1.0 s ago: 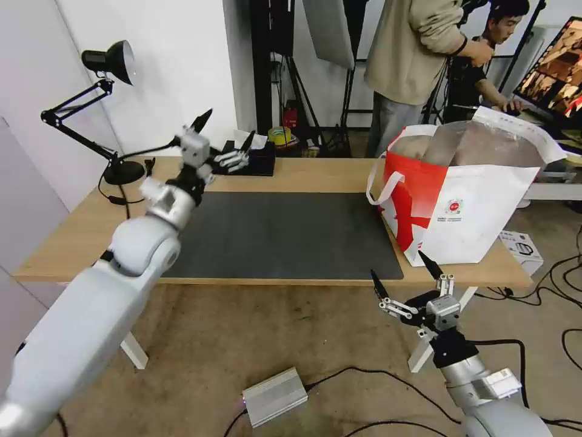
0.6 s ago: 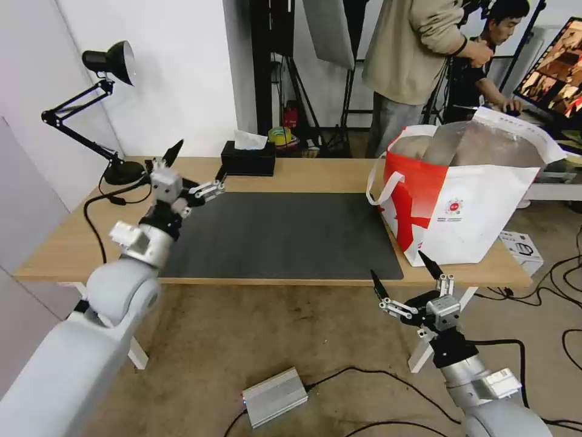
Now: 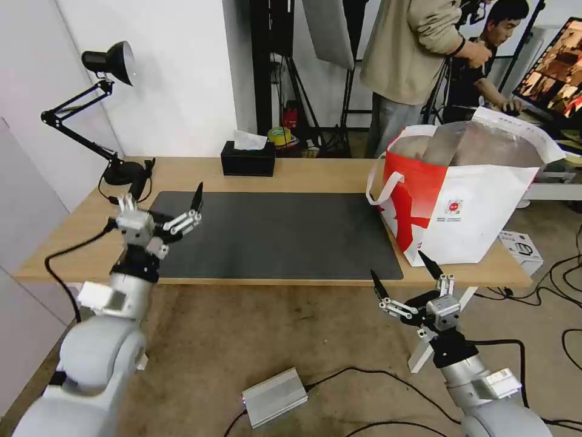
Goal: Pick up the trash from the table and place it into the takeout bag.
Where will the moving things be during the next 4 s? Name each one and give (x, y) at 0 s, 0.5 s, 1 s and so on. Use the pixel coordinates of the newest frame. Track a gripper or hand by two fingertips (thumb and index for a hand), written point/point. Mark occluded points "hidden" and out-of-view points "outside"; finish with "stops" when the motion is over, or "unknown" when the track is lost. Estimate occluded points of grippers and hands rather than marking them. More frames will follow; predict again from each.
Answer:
human hand on the left: (484, 43)/(490, 55) (482, 43)/(489, 55) (481, 42)/(489, 55) (481, 42)/(489, 55) (481, 42)/(489, 55) (481, 43)/(489, 55) (480, 44)/(489, 56) (479, 60)/(481, 70) (478, 72)/(475, 81)
robot's left gripper: (146, 174)/(202, 188) (134, 205)/(195, 217) (148, 222)/(206, 233) (157, 237)/(214, 247) (148, 254)/(205, 262) (147, 267)/(203, 275) (153, 268)/(208, 277) (153, 268)/(208, 276) unknown

